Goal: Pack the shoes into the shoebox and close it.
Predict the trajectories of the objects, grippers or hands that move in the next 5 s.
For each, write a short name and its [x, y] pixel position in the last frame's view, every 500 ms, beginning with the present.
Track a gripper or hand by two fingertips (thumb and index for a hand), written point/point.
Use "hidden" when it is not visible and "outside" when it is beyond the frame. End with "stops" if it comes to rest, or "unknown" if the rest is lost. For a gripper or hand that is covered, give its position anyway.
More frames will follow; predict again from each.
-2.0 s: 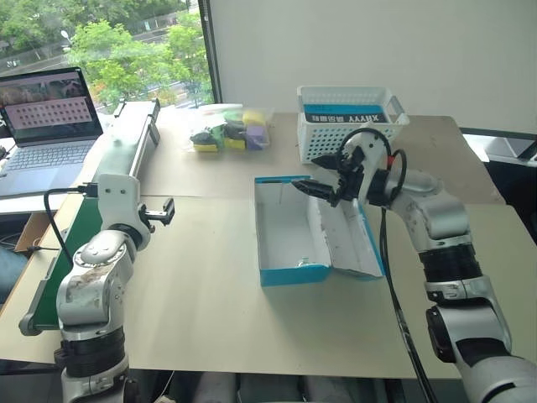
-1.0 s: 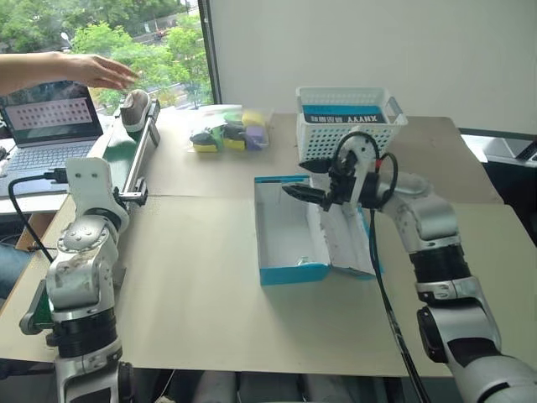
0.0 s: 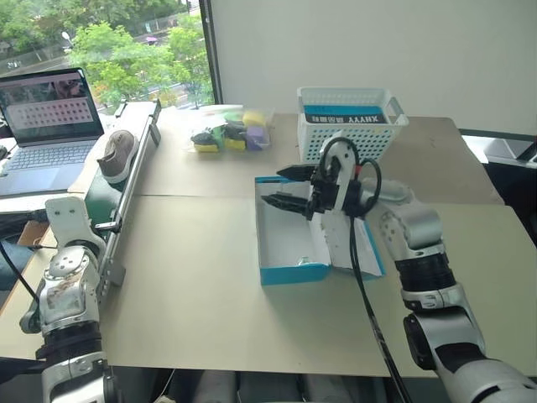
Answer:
grey-brown sneaker with white sole: [118, 156] [104, 188] [100, 193] [243, 139] [289, 164] [283, 187] [279, 202] stops
blue shoebox with hinged lid: [312, 228] [312, 228] [312, 228] [312, 228] [310, 228] [307, 222] stops
left gripper: [81, 211]/[116, 211] [79, 216]/[115, 215] [86, 204]/[108, 210] [225, 154]/[243, 160] [273, 167]/[292, 172] [274, 150]/[295, 155] [272, 140]/[293, 144] [259, 147]/[279, 151] [233, 168]/[251, 172] [217, 170]/[237, 173] [198, 181]/[217, 183]
right gripper: [261, 197]/[276, 172] [263, 199]/[279, 175] [265, 199]/[281, 175] [288, 128]/[294, 126] [296, 136]/[305, 133] [300, 139]/[305, 142] [301, 143]/[305, 150] [295, 157]/[301, 161] [291, 182]/[300, 177] [286, 183]/[300, 175] [278, 187]/[286, 175]

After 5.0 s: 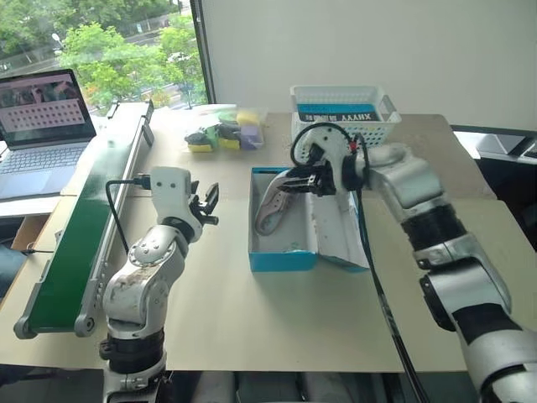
grey-brown sneaker with white sole: [279, 202] [279, 202] [274, 210] [263, 228] [265, 228] [267, 232] [267, 240] stops
grey-brown sneaker with white sole: hidden [112, 86] [61, 20] hidden hidden hidden hidden hidden [116, 93] [118, 121] [108, 147]
blue shoebox with hinged lid: [305, 218] [305, 218] [305, 223] [303, 238] stops
left gripper: [198, 181]/[217, 183] [186, 183]/[206, 185] [193, 177]/[213, 178] [200, 177]/[220, 178] [204, 178]/[223, 179] [202, 176]/[222, 177] [199, 174]/[218, 176] [200, 170]/[220, 172] [149, 174]/[171, 175] [74, 186]/[110, 186] [69, 201]/[106, 201]
right gripper: [278, 187]/[286, 175] [285, 194]/[290, 182] [263, 233]/[274, 222] [270, 257]/[279, 245] [267, 208]/[275, 196] [267, 210]/[276, 199] [263, 234]/[273, 221] [268, 183]/[268, 165] [270, 167]/[280, 139] [243, 173]/[256, 149] [243, 189]/[260, 161]
human hand: outside [112, 76]/[109, 66] [44, 25]/[45, 10] outside outside outside outside outside [114, 86]/[110, 75] outside outside

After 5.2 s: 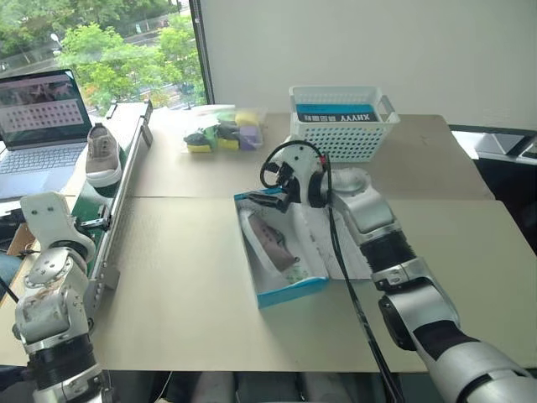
grey-brown sneaker with white sole: [103, 157] [92, 185] [85, 196] [124, 157] [232, 137] [268, 128] [254, 136] [283, 144] [281, 149] [289, 147] [300, 161]
left gripper: [67, 207]/[104, 207] [66, 199]/[99, 199] [71, 194]/[92, 194] [110, 163]/[129, 163] [217, 147]/[235, 147] [253, 141]/[271, 139] [240, 144]/[257, 142] [270, 151]/[286, 148] [265, 149]/[283, 148] [222, 154]/[246, 162] [178, 163]/[206, 176]
right gripper: [243, 196]/[262, 166] [249, 190]/[267, 163] [253, 190]/[273, 163] [259, 177]/[276, 159] [269, 129]/[274, 138] [272, 129]/[276, 139] [286, 118]/[291, 127] [279, 112]/[282, 121] [278, 118]/[281, 126] [286, 114]/[288, 121] [288, 130]/[292, 132]

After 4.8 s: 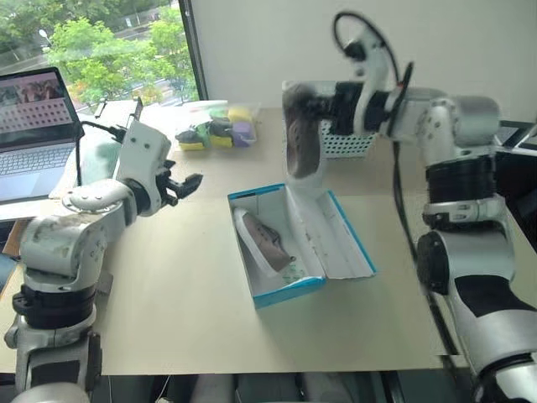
grey-brown sneaker with white sole: [263, 243] [267, 242] [268, 239] [268, 235] [268, 234] [270, 231] stops
grey-brown sneaker with white sole: [303, 137] [295, 196] [291, 210] [287, 222] [284, 223] [289, 222] stops
blue shoebox with hinged lid: [298, 240] [301, 241] [302, 238] [303, 234] [302, 233] [304, 232] [310, 230] [311, 230] [305, 230] [315, 224] [304, 216]
left gripper: [175, 162]/[203, 175] [183, 165]/[210, 177] [192, 168]/[217, 183] [205, 174]/[228, 191] [214, 222]/[230, 247] [218, 229]/[231, 257] [225, 231]/[236, 259] [231, 224]/[237, 253] [234, 222]/[235, 251] [229, 217]/[229, 247] [226, 215]/[226, 245]
right gripper: [295, 102]/[298, 108] [276, 174]/[283, 168] [271, 190]/[278, 184] [265, 204]/[273, 197] [262, 207]/[270, 200] [259, 205]/[272, 183] [319, 183]/[332, 168] [356, 234]/[367, 230] [349, 300]/[355, 306] [352, 253]/[358, 252] [337, 229]/[342, 228]

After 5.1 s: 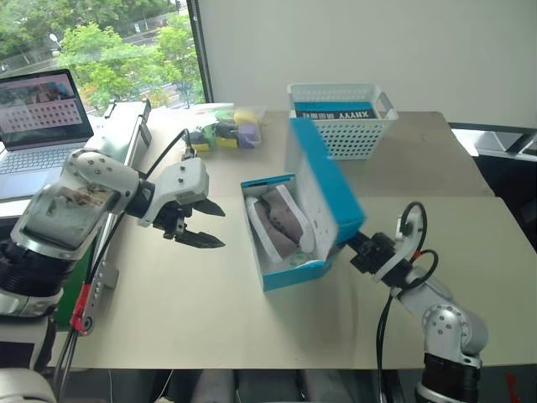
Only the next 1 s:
blue shoebox with hinged lid: [300, 214] [286, 226] [284, 233]
right gripper: [333, 225]/[338, 224] [302, 216]/[309, 215] [270, 218]/[279, 209]

